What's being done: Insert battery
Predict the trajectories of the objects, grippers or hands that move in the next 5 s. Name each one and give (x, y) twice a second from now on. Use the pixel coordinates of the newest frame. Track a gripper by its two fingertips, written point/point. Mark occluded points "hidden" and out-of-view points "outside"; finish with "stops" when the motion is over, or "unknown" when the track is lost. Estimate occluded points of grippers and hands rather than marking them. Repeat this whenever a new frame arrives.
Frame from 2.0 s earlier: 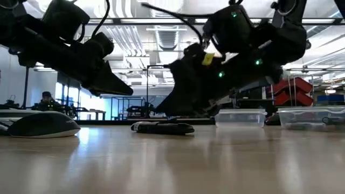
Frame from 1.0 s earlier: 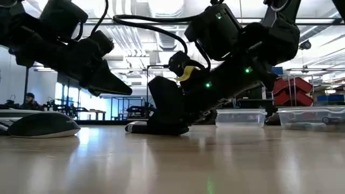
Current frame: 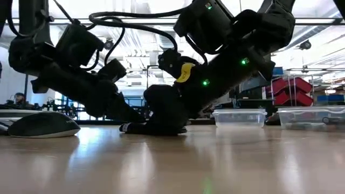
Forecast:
right gripper: (142, 132)/(148, 127) (142, 131)/(148, 127) (139, 127)/(143, 124) (135, 122)/(138, 121) (144, 116)/(147, 115) (155, 110)/(158, 109) (158, 117)/(161, 116) (159, 110)/(162, 110) (167, 85)/(170, 85) (166, 95)/(172, 93) (157, 131)/(167, 126)

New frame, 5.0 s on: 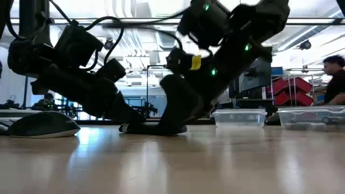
black presenter remote: (153, 128) (151, 126) (148, 123) (146, 120) (145, 120) (134, 121) (119, 122) (106, 123) (97, 124) stops
dark mouse with light grey base: (44, 125) (44, 125) (44, 125) (44, 125) (44, 125) (44, 125) (44, 125) (47, 125) (52, 124) stops
left gripper: (146, 122)/(144, 120) (138, 122)/(138, 119) (130, 122)/(131, 118) (122, 122)/(125, 117) (132, 129)/(140, 126) (124, 132)/(132, 128) (108, 133)/(115, 127) (93, 132)/(104, 128) (81, 128)/(95, 124) (88, 113)/(101, 105) (134, 82)/(139, 77)
right gripper: (157, 131)/(167, 126) (159, 130)/(164, 121) (160, 129)/(161, 115) (162, 128)/(157, 110) (163, 129)/(157, 110) (163, 122)/(159, 104) (171, 99)/(169, 89) (184, 87)/(182, 80) (197, 94)/(195, 82) (222, 83)/(220, 73) (244, 85)/(240, 80)

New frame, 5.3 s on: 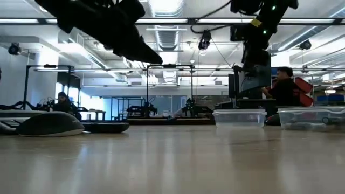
black mouse with white label: (277, 120) (277, 120) (277, 120) (276, 120) (276, 119) (273, 117) (260, 100) (236, 74) (204, 71) (178, 93) (169, 112)
left gripper: (161, 64)/(162, 60) (151, 84)/(152, 81) (139, 103)/(141, 101) (130, 114)/(132, 112) (130, 114)/(132, 112) (130, 114)/(132, 111) (136, 102)/(136, 100) (148, 76)/(147, 74) (158, 70)/(155, 67) (162, 91)/(157, 87) (161, 106)/(159, 103)
right gripper: (258, 86)/(252, 84) (268, 99)/(259, 98) (276, 113)/(265, 112) (275, 119)/(264, 119) (274, 120)/(265, 120) (272, 119)/(264, 119) (262, 102)/(255, 101) (238, 77)/(233, 74) (203, 73)/(202, 70) (176, 95)/(177, 91) (167, 112)/(169, 109)

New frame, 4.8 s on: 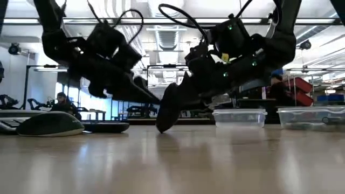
black mouse with white label: (169, 108) (169, 116) (181, 118) (186, 121) (189, 122) (189, 122) (189, 123) (190, 122) stops
left gripper: (161, 104)/(157, 100) (161, 110)/(163, 107) (161, 109)/(163, 106) (161, 108)/(163, 105) (161, 109)/(163, 106) (169, 103)/(171, 100) (177, 112)/(178, 109) (178, 130)/(179, 127) (174, 131)/(176, 128) stops
right gripper: (167, 109)/(168, 105) (168, 117)/(170, 114) (178, 122)/(183, 118) (193, 111)/(197, 107) (240, 98)/(243, 96) (288, 98)/(294, 97) (301, 108)/(310, 108) (301, 121)/(308, 121) (301, 124)/(307, 123) stops

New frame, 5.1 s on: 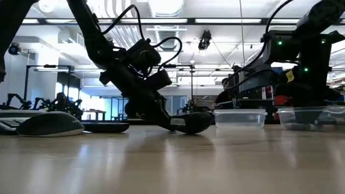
black mouse with white label: (192, 123) (192, 122) (191, 122) (191, 123) (190, 122) (191, 123) (196, 122) (197, 122) (198, 122) stops
large clear plastic bin: (316, 119) (315, 119) (315, 119) (311, 119) stops
black and copper battery: (300, 126) (297, 126) (296, 126) (293, 126) (291, 126) (284, 111) (254, 81) (238, 85) (230, 87) (224, 89) (222, 87)
left gripper: (174, 131)/(177, 128) (163, 128)/(166, 126) (157, 122)/(160, 120) (158, 119)/(161, 117) (154, 122)/(157, 120) (149, 129)/(153, 126) (171, 129)/(174, 126) (162, 128)/(165, 125) (172, 120)/(175, 117) (187, 109)/(189, 106) (174, 110)/(177, 108)
right gripper: (300, 126)/(306, 125) (291, 109)/(295, 108) (295, 118)/(300, 117) (291, 124)/(298, 124) (289, 125)/(294, 124) (282, 111)/(286, 110) (252, 82)/(256, 80) (235, 86)/(238, 83) (227, 88)/(229, 85) (220, 91)/(223, 87) (219, 88)/(222, 85)

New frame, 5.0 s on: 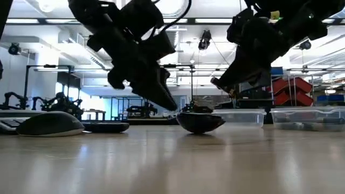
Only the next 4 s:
black mouse with white label: (200, 123) (199, 122) (204, 121) (200, 120) (197, 119) (191, 121) (194, 122) stops
black and copper battery: (222, 87) (216, 88) (218, 109) (218, 114) (218, 119) (214, 118) (206, 108) (213, 108) (213, 111)
left gripper: (174, 110)/(177, 108) (173, 113)/(176, 110) (174, 123)/(178, 119) (175, 123)/(179, 120) (176, 124)/(179, 120) (168, 127)/(173, 125) (163, 131)/(167, 127) (164, 132)/(169, 125) (166, 124)/(172, 116)
right gripper: (219, 88)/(222, 85) (212, 89)/(215, 86) (213, 108)/(216, 106) (212, 114)/(216, 111) (212, 120)/(216, 117) (208, 119)/(212, 116) (201, 109)/(205, 106) (207, 109)/(211, 106) (208, 112)/(212, 108)

